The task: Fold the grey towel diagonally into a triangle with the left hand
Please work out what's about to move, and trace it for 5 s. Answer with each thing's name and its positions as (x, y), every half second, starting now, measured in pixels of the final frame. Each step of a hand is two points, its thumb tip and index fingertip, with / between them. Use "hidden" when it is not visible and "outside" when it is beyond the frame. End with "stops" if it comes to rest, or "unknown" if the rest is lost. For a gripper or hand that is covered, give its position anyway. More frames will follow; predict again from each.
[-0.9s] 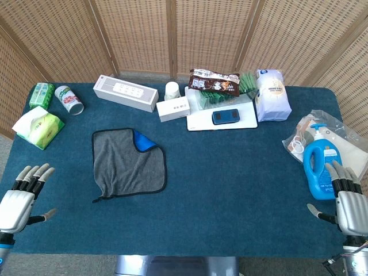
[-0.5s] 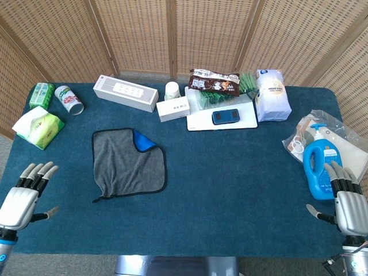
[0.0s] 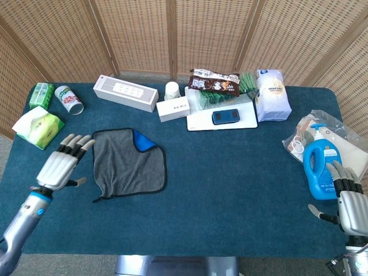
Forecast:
grey and blue towel: (127, 164) (127, 164) (127, 164) (127, 164) (127, 164) (127, 164) (127, 164) (126, 164) (124, 166) (122, 169) (120, 171)
left robot hand: (86, 179)/(94, 140) (112, 161)/(130, 126) (133, 152)/(147, 125) (143, 149)/(155, 132) (145, 148)/(155, 139) (144, 147)/(149, 142) (143, 147)/(147, 144) (141, 150)/(144, 147) (135, 156)/(139, 153) (123, 167)/(127, 164) (112, 178)/(116, 175)
right robot hand: (309, 205)/(327, 164) (312, 203)/(331, 162) (317, 200)/(338, 159) (320, 198)/(342, 157) (320, 197)/(341, 157) (319, 198)/(339, 157) (317, 198)/(337, 158) (316, 198)/(336, 158) (315, 199)/(334, 159) (313, 200)/(332, 160) (313, 200)/(331, 160)

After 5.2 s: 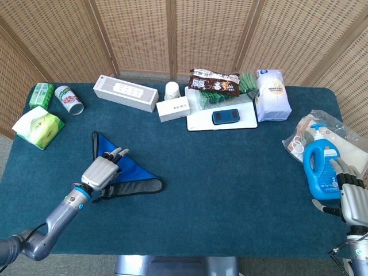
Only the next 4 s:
left robot hand: (108, 182)/(113, 179) (107, 185)/(112, 181) (104, 190)/(108, 186) (103, 191)/(107, 188) (102, 192)/(107, 187) (101, 191)/(115, 176) (96, 188)/(122, 158) (89, 180)/(111, 149) (68, 186)/(77, 149)

